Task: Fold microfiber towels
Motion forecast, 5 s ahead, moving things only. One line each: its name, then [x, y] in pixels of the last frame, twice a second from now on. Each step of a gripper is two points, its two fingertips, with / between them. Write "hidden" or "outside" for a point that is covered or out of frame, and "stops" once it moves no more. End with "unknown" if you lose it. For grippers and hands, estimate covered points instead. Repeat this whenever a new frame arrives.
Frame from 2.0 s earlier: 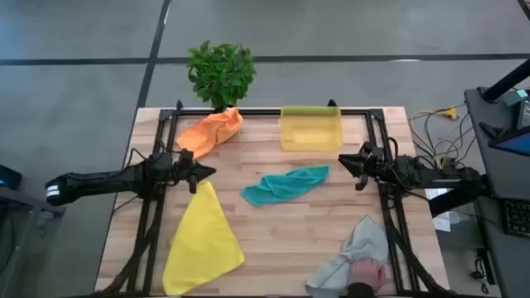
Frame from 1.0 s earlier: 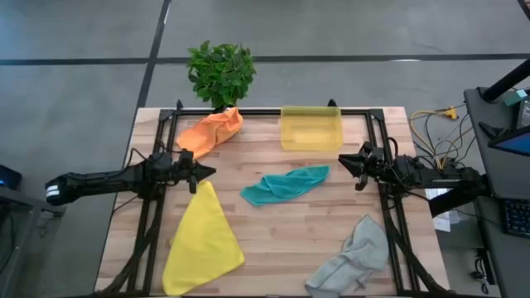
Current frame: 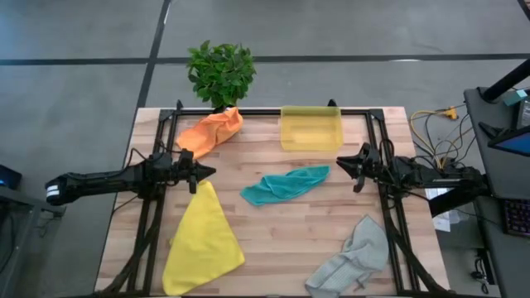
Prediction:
robot's left gripper: [217, 173]/[217, 173] [218, 168]/[218, 168] [201, 143]/[201, 143] [186, 125]/[186, 125] [206, 122]/[206, 122] [215, 130]/[215, 130] [230, 190]/[230, 190] [240, 196]/[240, 196] [242, 182]/[246, 193] [246, 185]/[250, 195] [247, 192]/[248, 193]
robot's right gripper: [336, 161]/[337, 159] [342, 154]/[342, 152] [380, 130]/[378, 128] [404, 114]/[401, 112] [379, 108]/[377, 105] [364, 129]/[363, 126] [333, 158]/[332, 156] [330, 162]/[329, 160] [331, 174]/[329, 171] stops

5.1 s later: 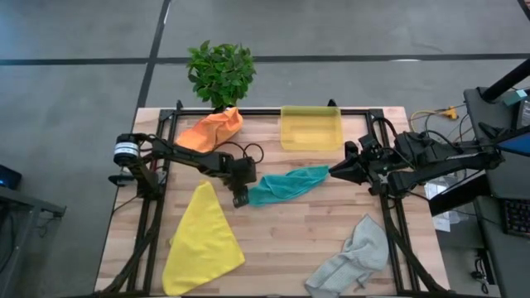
teal microfiber towel: [284, 185] [284, 183] [260, 178] [268, 185] [269, 189] [259, 191] [252, 191] [255, 183] [259, 175] [262, 167] [264, 164]
robot's left gripper: [247, 194]/[247, 194] [252, 181]/[252, 181] [264, 160]/[264, 160] [273, 155]/[273, 155] [243, 177]/[243, 177] [234, 179]/[234, 179] [239, 151]/[239, 151] [261, 142]/[261, 142] [265, 137]/[265, 137] stops
robot's right gripper: [331, 174]/[329, 172] [321, 170]/[320, 167] [302, 174]/[301, 171] [303, 170]/[303, 166] [290, 170]/[289, 166] [271, 173]/[271, 168] [292, 168]/[292, 163] [285, 157]/[288, 146] [274, 151]/[277, 141] [267, 153]/[269, 145] [272, 158]/[274, 154]

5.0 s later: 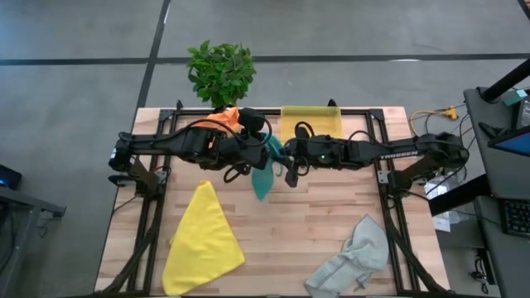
teal microfiber towel: [264, 164] [263, 166] [264, 164] [275, 167] [284, 180] [285, 183] [284, 147] [282, 154] [285, 170] [287, 186] [289, 201]
robot's left gripper: [265, 134]/[265, 134] [264, 133]/[264, 133] [264, 130]/[264, 130] [253, 134]/[253, 134] [247, 171]/[247, 171] [245, 157]/[245, 157] [246, 119]/[246, 119] [245, 164]/[245, 164] [249, 198]/[249, 198] [252, 214]/[252, 214] [251, 228]/[251, 228]
robot's right gripper: [272, 158]/[274, 154] [278, 159]/[280, 156] [283, 164]/[284, 162] [305, 159]/[305, 159] [320, 173]/[320, 173] [320, 165]/[320, 165] [321, 128]/[321, 128] [318, 167]/[318, 167] [321, 194]/[321, 194] [322, 214]/[322, 214] [322, 235]/[322, 234]

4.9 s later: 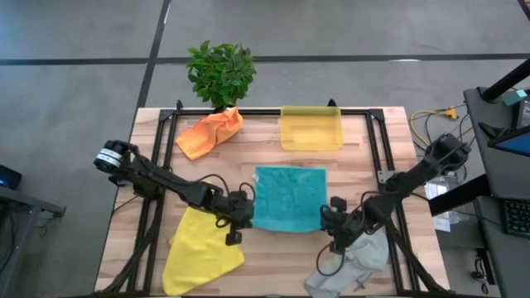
teal microfiber towel: [289, 199] [289, 207] [289, 211] [289, 211] [288, 206] [287, 200] [282, 196] stops
robot's left gripper: [251, 227]/[251, 227] [247, 235]/[246, 239] [266, 202]/[266, 205] [271, 185]/[271, 185] [266, 181]/[266, 181] [259, 175]/[259, 175] [261, 171]/[261, 171] [246, 206]/[246, 206] [236, 227]/[236, 227] [245, 232]/[243, 241] [249, 224]/[247, 233]
robot's right gripper: [321, 231]/[321, 231] [322, 249]/[322, 244] [318, 208]/[320, 205] [317, 190]/[317, 190] [314, 184]/[314, 184] [311, 173]/[312, 173] [308, 167]/[308, 167] [318, 211]/[318, 211] [321, 220]/[321, 220] [317, 225]/[317, 225] [316, 225]/[316, 225]

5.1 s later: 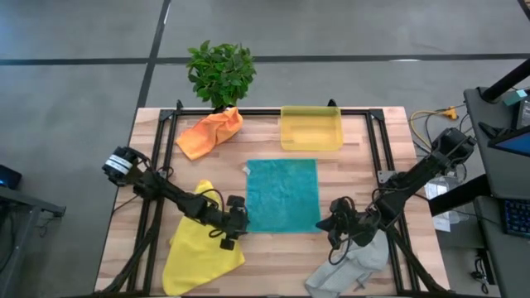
teal microfiber towel: [282, 196] [282, 197] [282, 197] [282, 197] [282, 197] [280, 204] [279, 211] [278, 211] [277, 206] [277, 202] [277, 199]
robot's left gripper: [249, 224]/[247, 233] [247, 225]/[246, 229] [248, 226]/[248, 226] [248, 226]/[248, 226] [247, 227]/[247, 227] [245, 231]/[245, 231] [240, 241]/[240, 241] [241, 230]/[241, 230] [241, 215]/[241, 215] [244, 201]/[244, 201] [244, 192]/[244, 192]
robot's right gripper: [316, 225]/[316, 225] [316, 226]/[316, 226] [317, 234]/[317, 232] [317, 237]/[317, 229] [319, 233]/[319, 229] [316, 237]/[316, 237] [315, 248]/[315, 248] [310, 236]/[310, 236] [312, 221]/[312, 221] [309, 208]/[309, 208] [310, 200]/[310, 200]

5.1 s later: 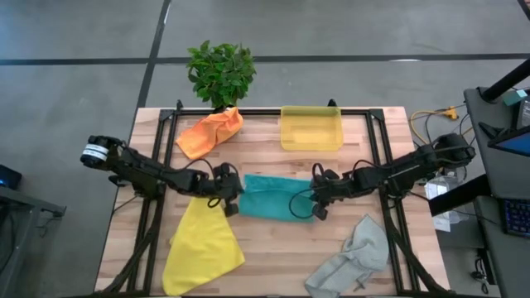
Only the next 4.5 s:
teal microfiber towel: [277, 198] [276, 195] [274, 194] [274, 193] [276, 194] [278, 195] [281, 197] [284, 202] [284, 202] [288, 197]
robot's left gripper: [244, 190]/[244, 190] [244, 180]/[244, 180] [244, 176]/[244, 176] [242, 170]/[244, 173] [244, 186]/[245, 189] [248, 189]/[248, 189] [253, 175]/[253, 175] [254, 172]/[254, 172] [246, 195]/[246, 195] [244, 199]/[244, 199]
robot's right gripper: [310, 198]/[310, 198] [312, 190]/[312, 190] [311, 187]/[311, 187] [310, 183]/[312, 181] [307, 186]/[308, 185] [305, 189]/[305, 189] [311, 210]/[311, 210] [292, 201]/[292, 201] [270, 177]/[270, 177] [279, 169]/[279, 169]

